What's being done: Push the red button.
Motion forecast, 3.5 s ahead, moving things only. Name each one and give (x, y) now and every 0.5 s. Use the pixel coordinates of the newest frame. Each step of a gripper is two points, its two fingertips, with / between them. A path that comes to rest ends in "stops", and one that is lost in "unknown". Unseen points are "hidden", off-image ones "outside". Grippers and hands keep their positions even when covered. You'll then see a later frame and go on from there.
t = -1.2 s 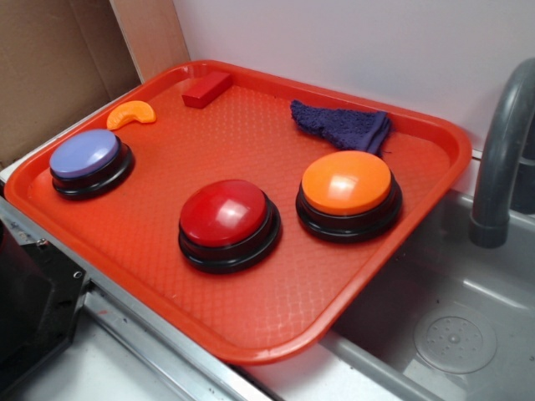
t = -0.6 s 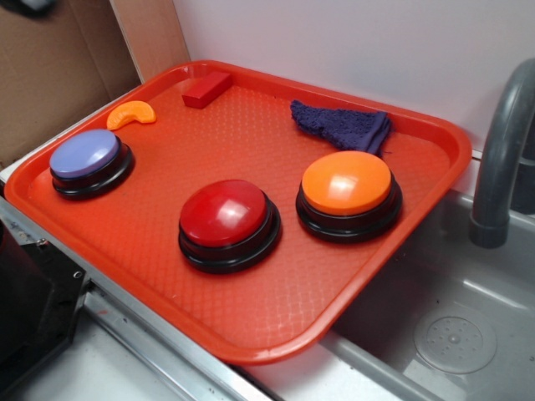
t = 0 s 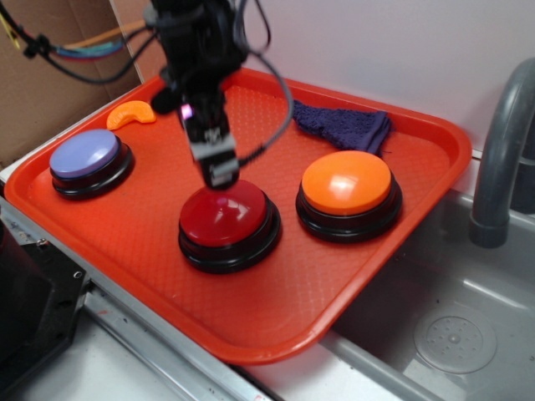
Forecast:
robot's right gripper: (206, 135)/(227, 175) (220, 194)/(240, 238) (230, 196)/(252, 240) (203, 166)/(223, 212) (192, 141)/(213, 185) (192, 125)/(215, 167) (196, 101)/(221, 142) (194, 82)/(221, 121)

